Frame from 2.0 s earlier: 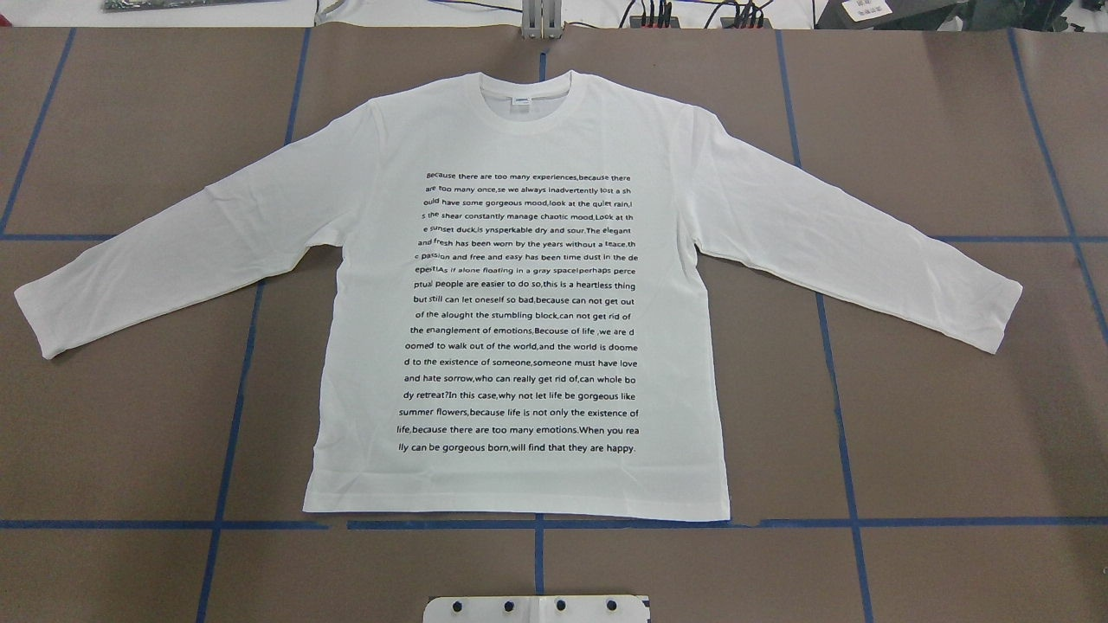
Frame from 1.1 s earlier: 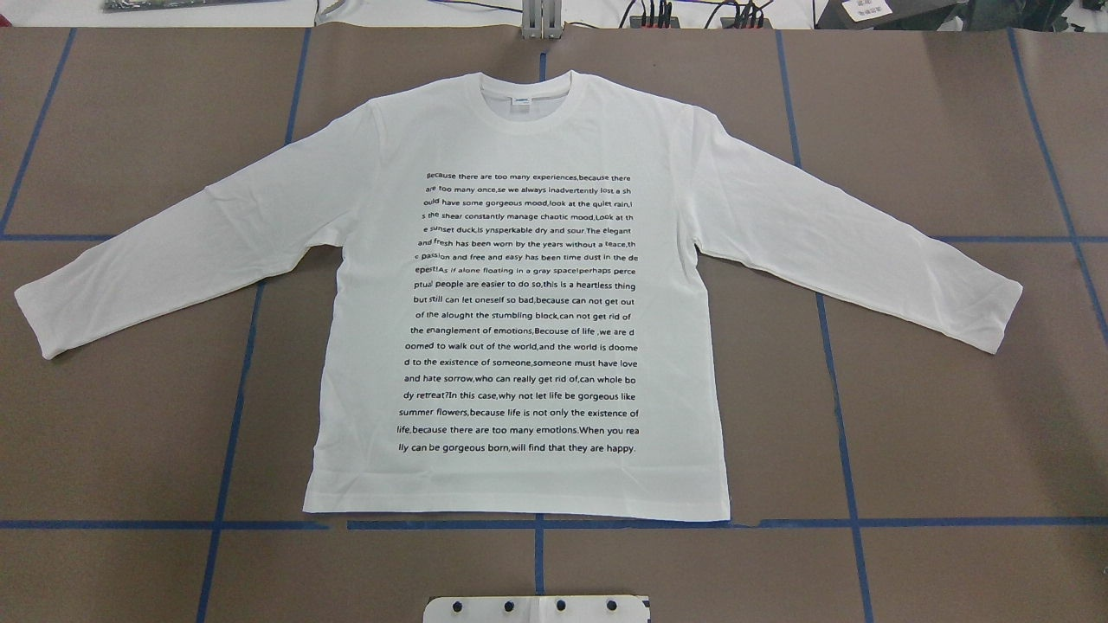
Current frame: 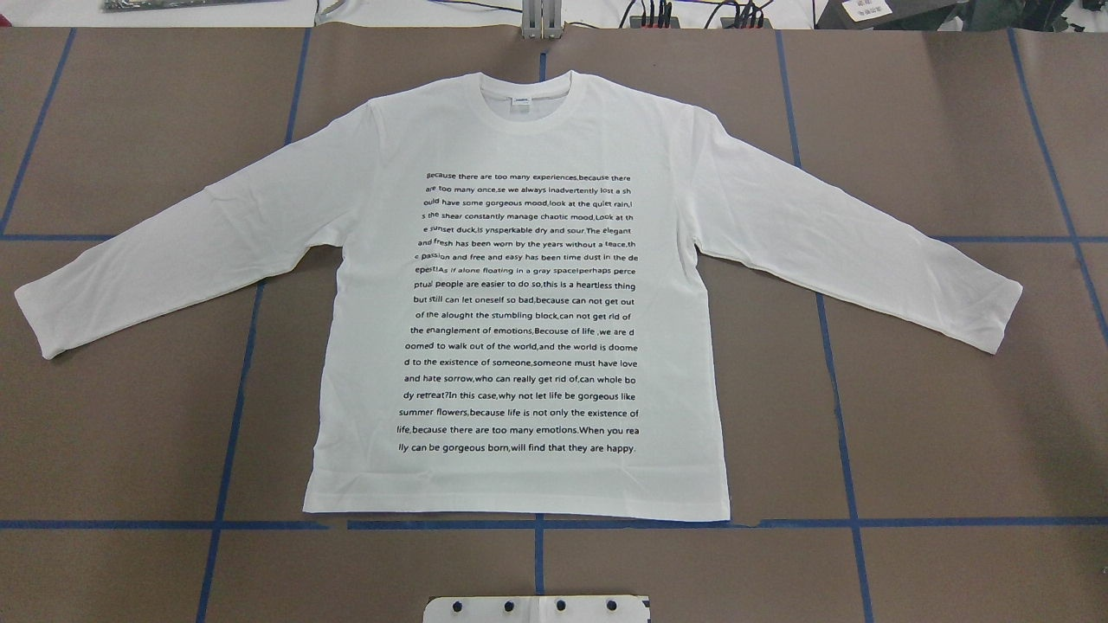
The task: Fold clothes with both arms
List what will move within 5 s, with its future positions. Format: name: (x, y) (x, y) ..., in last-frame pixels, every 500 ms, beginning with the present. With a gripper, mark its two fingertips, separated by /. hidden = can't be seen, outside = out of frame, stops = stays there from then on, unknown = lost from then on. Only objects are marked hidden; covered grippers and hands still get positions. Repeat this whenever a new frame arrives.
white long-sleeve shirt: (518, 291) (518, 291) (518, 291) (518, 291) (518, 291) (518, 291) (516, 291) (514, 289) (500, 288) (490, 289) (481, 292)
robot's right gripper: outside (1078, 232)/outside (999, 275)/(1059, 287) (979, 307)/(1025, 318) (975, 322)/(1013, 330) (978, 327)/(1000, 332) (978, 319)/(979, 319) (953, 239)/(954, 239) (811, 129)/(811, 129) (644, 98)/(645, 98) (500, 99)/(501, 99)

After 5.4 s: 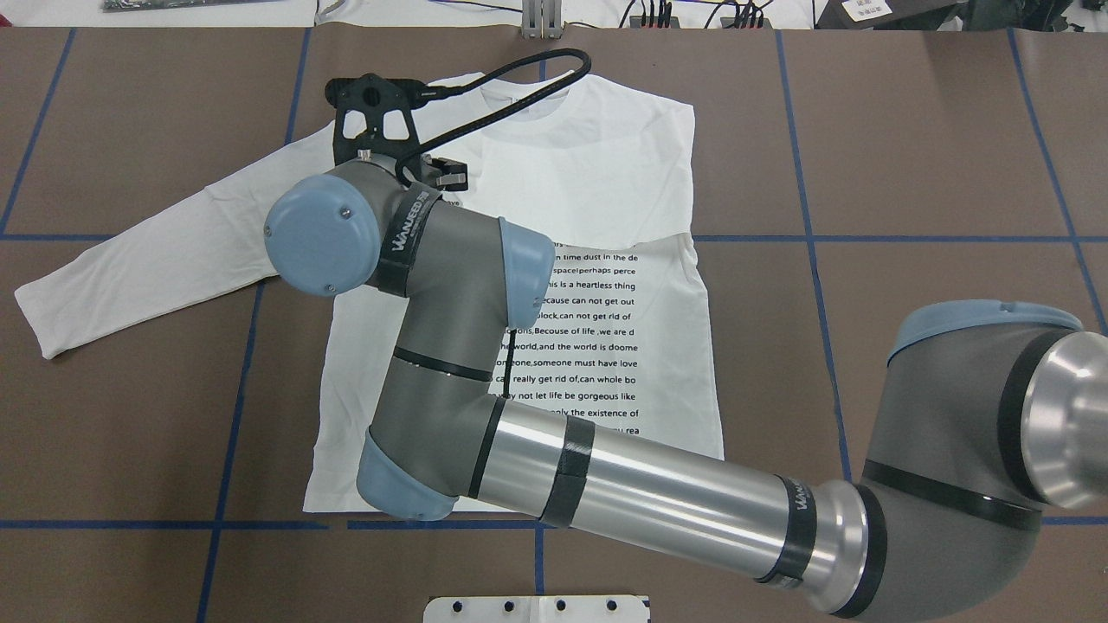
robot's left gripper: outside outside outside outside outside outside outside/(25, 312) (21, 322)/(72, 349) (39, 335)/(78, 357) (45, 339)/(77, 356) (65, 345)/(67, 346)
robot's right gripper: (426, 160)/(427, 160) (388, 208)/(390, 208) (328, 209)/(378, 216) (408, 147)/(479, 163) (581, 110)/(659, 121) (805, 112)/(887, 108) (961, 120)/(1042, 107) (982, 126)/(1063, 114) stops

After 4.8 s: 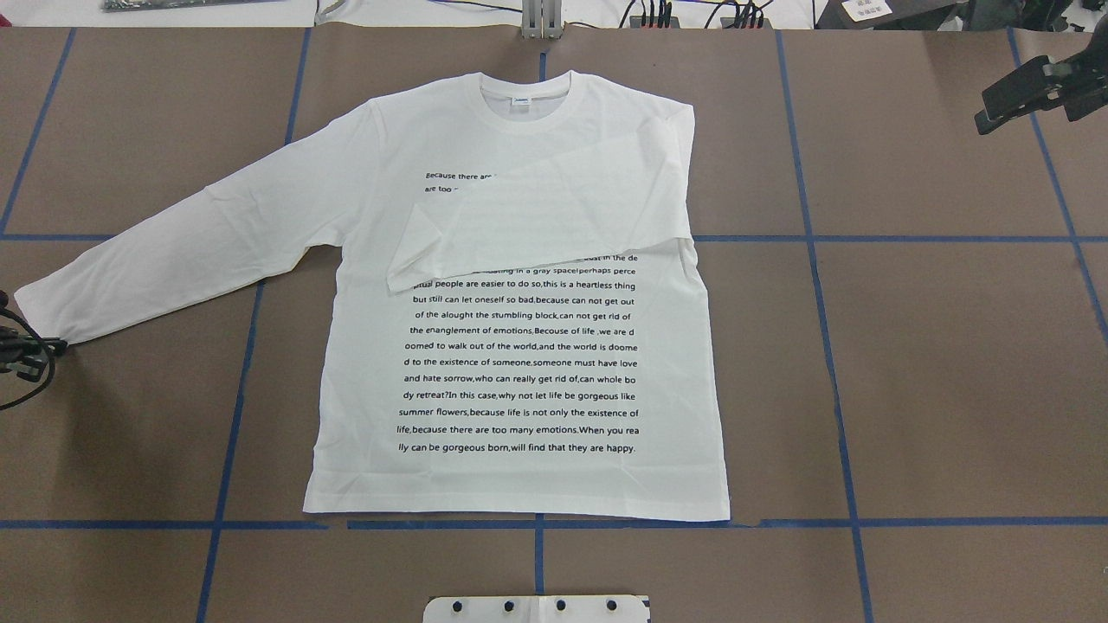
white long-sleeve shirt: (474, 294) (479, 294) (487, 292) (503, 293) (516, 294) (520, 298) stops
robot's left gripper: (60, 347)/(65, 349) (82, 324)/(84, 325) (144, 224)/(145, 225) (299, 138)/(301, 138) (474, 137)/(476, 137) (575, 145)/(578, 144) (633, 201)/(635, 201) (638, 230)/(645, 232) (575, 209)/(626, 229) (468, 192)/(522, 216) (320, 240)/(376, 267)
robot's right gripper: (982, 126)/(1064, 113) (981, 126)/(1062, 113) (980, 124)/(1062, 112) (979, 122)/(1061, 109) (978, 122)/(1060, 110) (980, 124)/(1062, 112) (982, 125)/(1064, 114) (982, 125)/(1064, 113) (943, 125)/(1024, 119) (795, 158)/(873, 160) (714, 270)/(790, 282)

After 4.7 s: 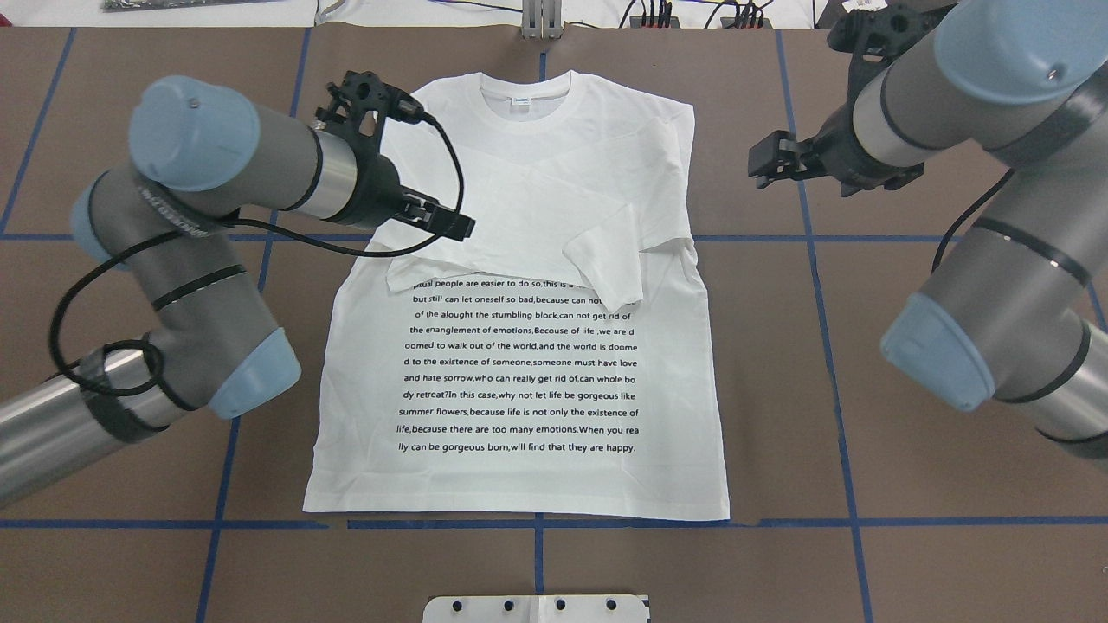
robot's left gripper: (419, 202)/(474, 227) (276, 265)/(334, 293) (234, 371)/(293, 389) (262, 438)/(318, 449) (293, 475)/(334, 483) (303, 484)/(333, 490) (321, 480)/(322, 480) (333, 478)/(333, 478) stops
robot's right gripper: (762, 183)/(839, 190) (707, 322)/(782, 336) (732, 430)/(806, 445) (737, 444)/(810, 459) (736, 446)/(810, 460) (737, 447)/(810, 461) (734, 458)/(807, 471) (724, 488)/(790, 498) (701, 500)/(753, 508) (689, 502)/(733, 510) (693, 500)/(732, 507)

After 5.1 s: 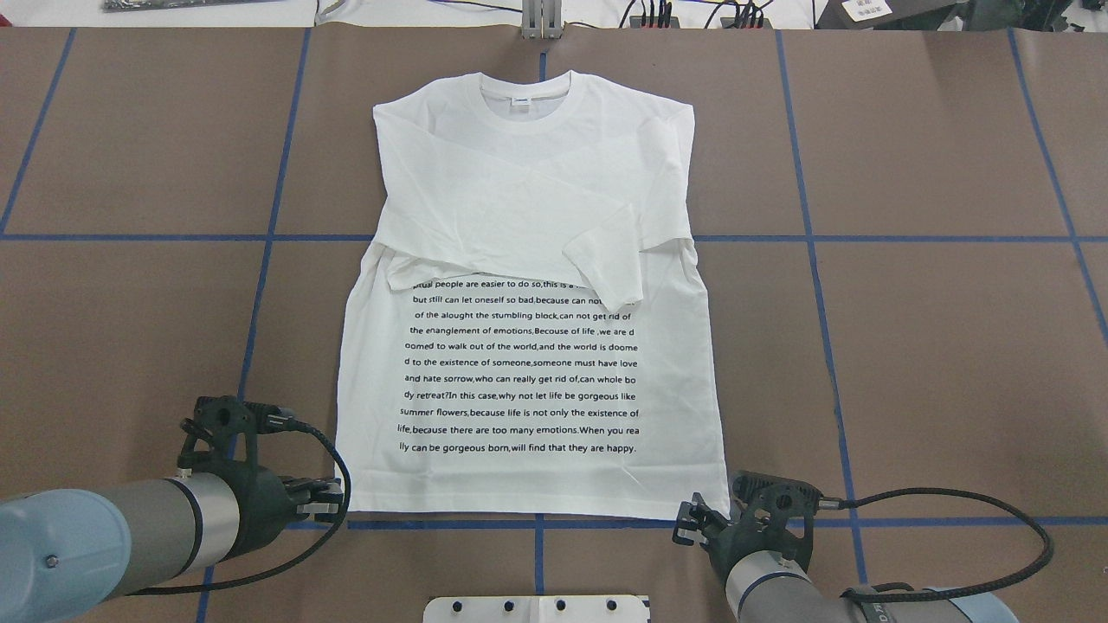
white long-sleeve shirt: (532, 303) (532, 303) (534, 305) (538, 308) (549, 356) (547, 379) (547, 318) (549, 280) (550, 273) (542, 265) (544, 265)
robot's left gripper: (338, 485)/(338, 485) (339, 485)/(339, 485) (339, 484)/(339, 484) (340, 482)/(340, 482) (312, 502)/(312, 502) (298, 472)/(299, 472) (309, 297)/(309, 297) (333, 179)/(333, 179) (374, 140)/(375, 141) (372, 141)/(372, 141) (363, 147)/(365, 147)
robot's right gripper: (694, 499)/(732, 506) (700, 498)/(730, 503) (718, 498)/(722, 499) (732, 487)/(735, 487) (798, 487)/(801, 487) (813, 447)/(816, 448) (816, 319)/(820, 320) (770, 214)/(773, 215) (727, 176)/(730, 176) (717, 176)/(720, 176) (729, 168)/(733, 169)

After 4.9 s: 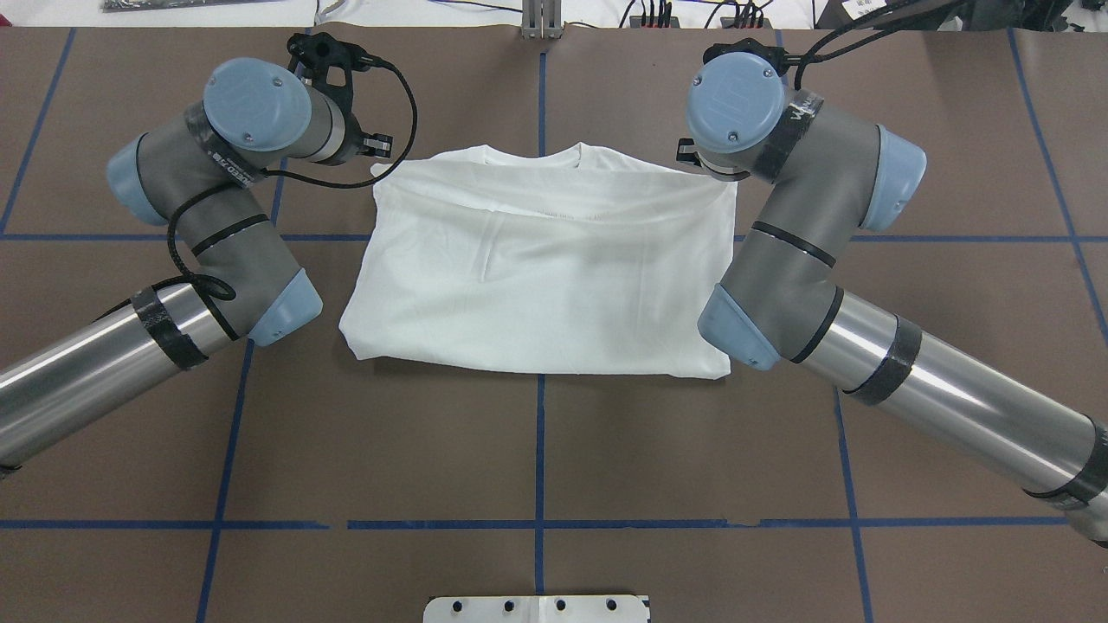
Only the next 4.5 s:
white long-sleeve shirt: (544, 265) (544, 265) (544, 265) (544, 265) (543, 265) (537, 268) (509, 271) (406, 241) (384, 209) (381, 205)
robot's left gripper: (363, 147)/(365, 147) (345, 156)/(381, 166) (317, 242)/(375, 258) (350, 319)/(400, 329) (363, 327)/(396, 333) (381, 328)/(382, 328) (326, 294)/(327, 294) (239, 151)/(241, 152) (258, 69)/(259, 69) (233, 52)/(275, 69)
robot's right gripper: (728, 169)/(732, 169) (704, 163)/(758, 169) (697, 161)/(764, 167) (696, 160)/(763, 167) (695, 160)/(762, 167) (695, 161)/(762, 168) (686, 164)/(753, 172) (661, 179)/(728, 188) (642, 190)/(709, 201) (595, 191)/(659, 213)

